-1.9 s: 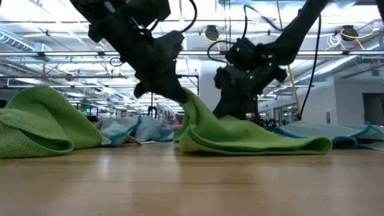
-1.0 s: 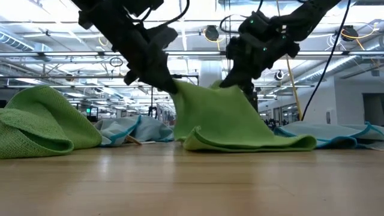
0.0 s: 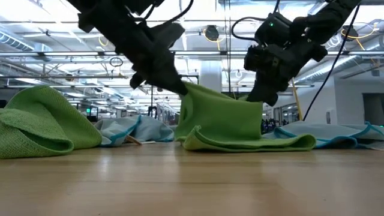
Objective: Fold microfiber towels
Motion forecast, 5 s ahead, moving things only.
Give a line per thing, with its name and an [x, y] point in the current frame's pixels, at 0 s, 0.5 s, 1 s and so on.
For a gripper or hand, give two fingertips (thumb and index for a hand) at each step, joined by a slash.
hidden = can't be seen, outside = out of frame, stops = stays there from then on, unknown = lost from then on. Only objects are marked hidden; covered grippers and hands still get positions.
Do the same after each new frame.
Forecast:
green microfiber towel: [231, 125] [234, 124] [238, 117] [245, 120] [251, 127] [251, 131] [252, 134] [252, 134] [253, 137] stops
robot's left gripper: [185, 93]/[186, 93] [190, 92]/[190, 92] [196, 89]/[196, 89] [190, 104]/[190, 103] [191, 114]/[192, 113] [190, 114]/[197, 104] [200, 77]/[209, 55] [207, 112]/[211, 107] [205, 146]/[206, 145] [213, 109]/[213, 109] [212, 80]/[220, 65]
robot's right gripper: [247, 108]/[247, 108] [257, 106]/[257, 106] [265, 96]/[265, 96] [278, 105]/[278, 105] [291, 117]/[290, 119] [297, 115]/[294, 125] [281, 98]/[281, 112] [266, 132]/[269, 136] [292, 133]/[292, 136] [301, 109]/[301, 112] [284, 97]/[290, 108]

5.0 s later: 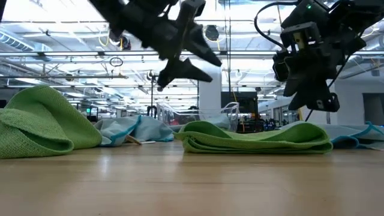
green microfiber towel: [253, 139] [253, 139] [253, 139] [254, 138] [244, 131] [224, 119] [209, 113] [205, 113] [200, 115] [203, 115] [202, 88]
robot's left gripper: [212, 80]/[220, 65] [212, 97]/[222, 83] [207, 138]/[219, 126] [212, 144]/[215, 141] [217, 114]/[217, 114] [210, 94]/[210, 94] [204, 79]/[204, 79] [202, 79]/[202, 79] [196, 85]/[196, 84] [198, 84]/[198, 84] [196, 66]/[196, 66]
robot's right gripper: [284, 97]/[290, 108] [300, 103]/[307, 116] [292, 104]/[296, 116] [290, 103]/[294, 115] [264, 88]/[268, 103] [236, 76]/[234, 96] [235, 76]/[231, 95] [224, 92]/[218, 110] [228, 93]/[221, 108] [227, 98]/[222, 114] [216, 74]/[216, 74]

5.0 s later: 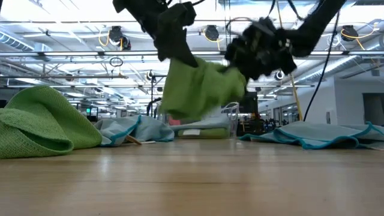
green microfiber towel: [202, 88] [197, 73] [196, 83] [196, 98] [200, 107] [200, 110] [200, 113] [200, 113] [199, 116] stops
hand on the left: outside outside outside outside outside outside outside outside [14, 135]/[6, 157] [35, 69]/[61, 79] outside
robot's left gripper: [196, 66]/[196, 66] [189, 57]/[190, 57] [187, 73]/[187, 72] [185, 86]/[185, 86] [189, 95]/[189, 95] [184, 100]/[187, 99] [182, 93]/[189, 90] [193, 84]/[200, 80] [192, 112]/[194, 112] [192, 107]/[194, 107] [184, 66]/[185, 65]
robot's right gripper: [216, 74]/[216, 74] [211, 65]/[211, 65] [209, 73]/[209, 73] [212, 95]/[212, 95] [216, 104]/[216, 104] [216, 105]/[219, 108] [220, 99]/[224, 103] [225, 84]/[230, 88] [216, 79]/[219, 82] [212, 79]/[214, 81] [204, 65]/[206, 68]

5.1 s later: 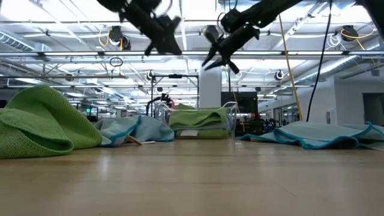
robot's left gripper: [181, 54]/[183, 53] [163, 38]/[164, 36] [162, 37]/[163, 36] [171, 60]/[173, 59] [192, 85]/[194, 84] [186, 111]/[189, 110] [175, 125]/[177, 125] [182, 108]/[184, 107] [196, 105]/[199, 104] [196, 122]/[198, 122] [189, 113]/[191, 113]
robot's right gripper: [201, 68]/[203, 71] [202, 114]/[202, 115] [204, 118]/[205, 118] [207, 88]/[208, 88] [236, 77]/[236, 77] [249, 79]/[249, 79] stops

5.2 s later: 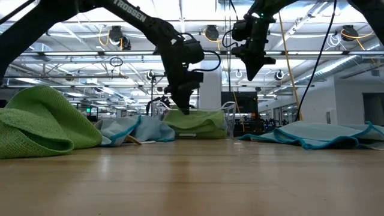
robot's left gripper: [187, 114]/[188, 114] [179, 128]/[179, 128] [182, 121]/[182, 121] [203, 112]/[203, 112] [203, 123]/[203, 123] [191, 88]/[191, 88] [176, 58]/[176, 58] [176, 59]/[177, 59] [179, 83]/[179, 83] [176, 112]/[176, 112] [176, 121]/[176, 121]
robot's right gripper: [250, 80]/[251, 80] [251, 80]/[252, 80] [251, 80]/[252, 80] [253, 80]/[254, 80] [255, 79]/[256, 79] [234, 76]/[234, 77] [210, 98]/[210, 98] [212, 119]/[212, 119] [212, 85]/[212, 85] [218, 76]/[218, 76] [219, 77]/[219, 77]

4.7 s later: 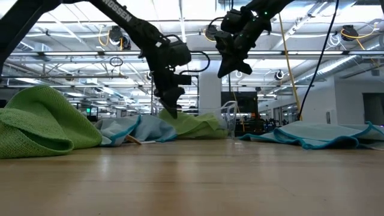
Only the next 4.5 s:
light blue towel with teal trim: [134, 130] [134, 130] [134, 130] [134, 130] [134, 130] [134, 130] [135, 130] [135, 129] [131, 117] [128, 106]
robot's left gripper: [176, 117]/[176, 117] [176, 104]/[176, 104] [133, 88]/[137, 86] [93, 113]/[107, 108] [88, 124]/[108, 118] [92, 146]/[113, 144] [107, 125]/[130, 124] [115, 146]/[133, 146] [119, 105]/[120, 105] [110, 36]/[110, 36]
robot's right gripper: [219, 77]/[219, 77] [220, 77]/[220, 77] [225, 79]/[225, 79] [227, 77]/[227, 77] [233, 54]/[233, 54] [248, 45]/[248, 45] [272, 42]/[272, 42] [271, 37]/[271, 37] [261, 30]/[261, 30] [262, 24]/[262, 28]

